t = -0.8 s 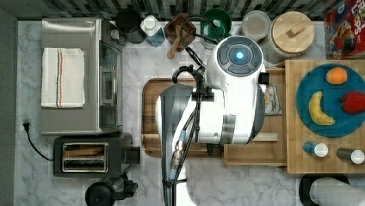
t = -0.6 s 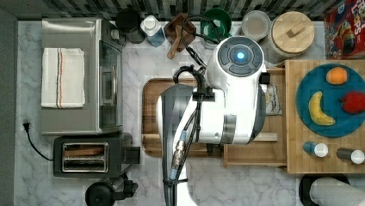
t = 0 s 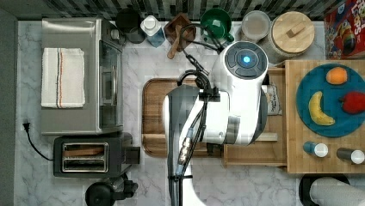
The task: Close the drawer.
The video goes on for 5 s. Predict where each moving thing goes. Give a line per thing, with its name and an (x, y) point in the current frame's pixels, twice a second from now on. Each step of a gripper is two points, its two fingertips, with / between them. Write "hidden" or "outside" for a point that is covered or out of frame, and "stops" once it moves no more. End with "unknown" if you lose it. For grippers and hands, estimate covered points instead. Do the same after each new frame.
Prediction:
wooden drawer with black handle: (255, 117) (255, 117) (255, 117) (255, 117) (255, 117) (256, 117) (258, 117) (266, 117) (289, 117) (310, 117) (314, 117)
bag of chips: (255, 102) (255, 102) (255, 102) (255, 102) (255, 102) (257, 102) (258, 102) (265, 102) hidden hidden hidden
pale rectangular bar: (261, 137) (261, 137) (261, 137) (261, 137) (261, 137) (262, 137) (264, 137) (272, 137) hidden hidden hidden
gripper: (220, 102)/(210, 94) (226, 115)/(200, 104) (208, 121)/(190, 118) (189, 113)/(184, 113) (194, 108)/(190, 108) (205, 125)/(201, 124) (210, 122)/(206, 122) (217, 120)/(213, 121) (238, 119)/(234, 120) (268, 112)/(264, 113) (269, 113)/(265, 115)

